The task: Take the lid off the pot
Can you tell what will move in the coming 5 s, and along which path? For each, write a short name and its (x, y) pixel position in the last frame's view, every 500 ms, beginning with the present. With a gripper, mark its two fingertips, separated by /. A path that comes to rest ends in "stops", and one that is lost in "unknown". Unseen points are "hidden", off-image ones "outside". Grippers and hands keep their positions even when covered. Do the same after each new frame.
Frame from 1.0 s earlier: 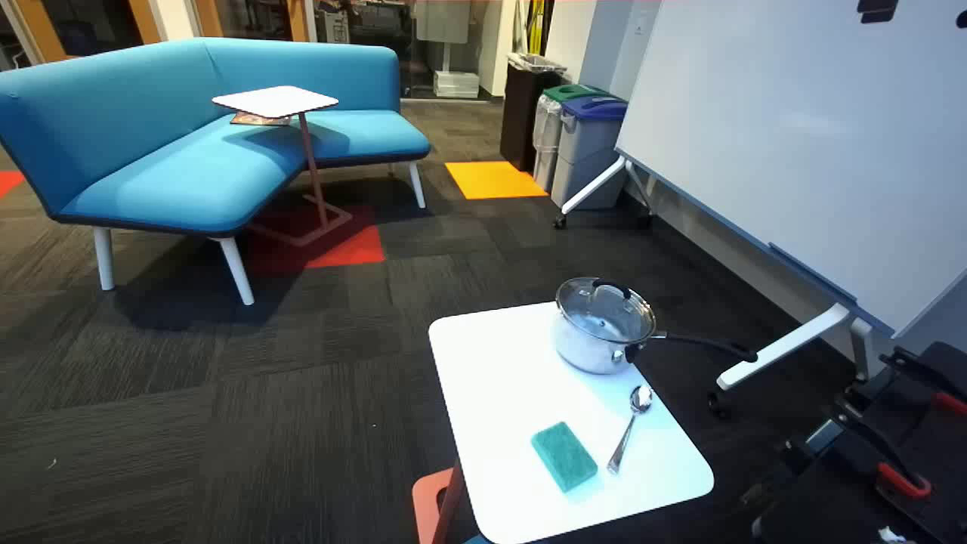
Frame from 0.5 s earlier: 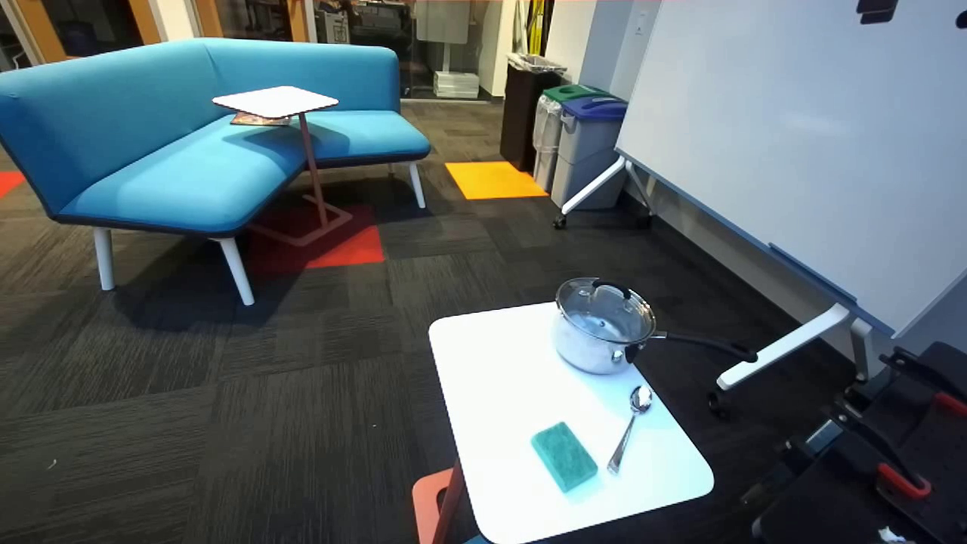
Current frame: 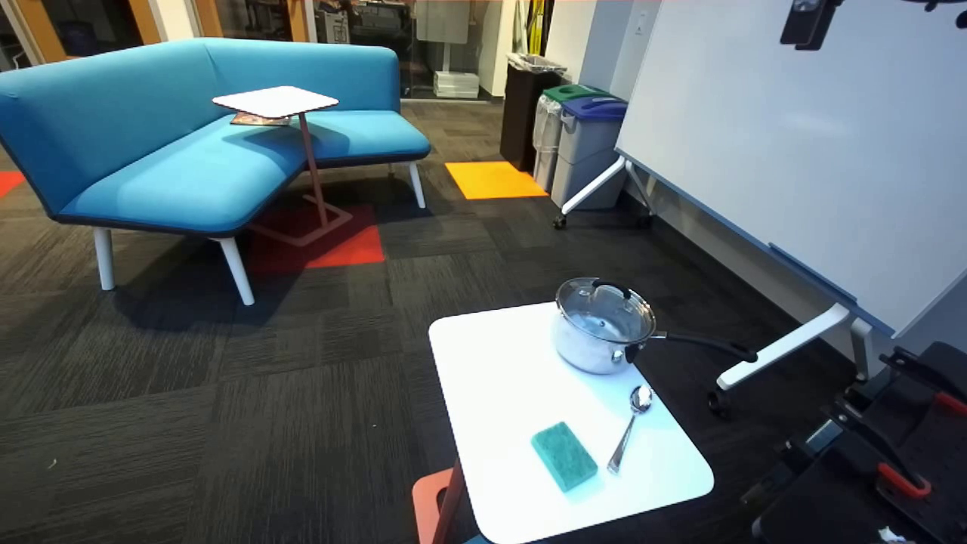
gripper: (800, 51)/(789, 44) (710, 142)/(684, 151) (693, 181)/(659, 193) (653, 179)/(621, 188) (631, 209)/(601, 218) (638, 241)/(608, 250) (635, 260)/(605, 270) (632, 273)/(602, 283) (632, 283)/(604, 293) (618, 293)/(607, 298) (613, 294)/(608, 296)

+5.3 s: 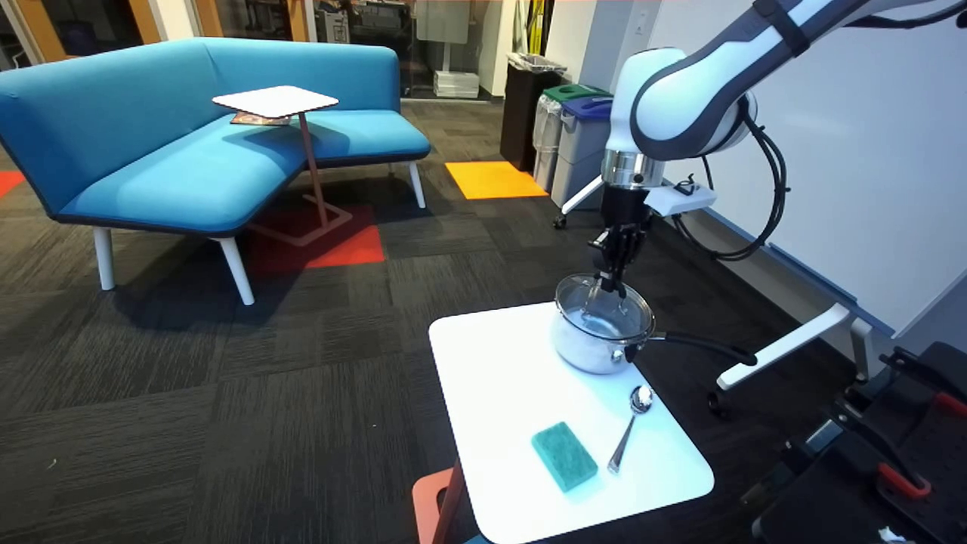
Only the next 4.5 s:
glass pot lid with black handle: (604, 305) (606, 279) (583, 263) (561, 277) (539, 306) (520, 354) (504, 372) (496, 371) stops
gripper: (612, 289)/(607, 290) (617, 259)/(612, 261) (593, 244)/(589, 247) (554, 261)/(551, 264) (555, 278)/(551, 282) (526, 342)/(524, 347) (515, 354)/(512, 358) (505, 352)/(503, 357) (504, 358)/(501, 363) (506, 353)/(498, 367)

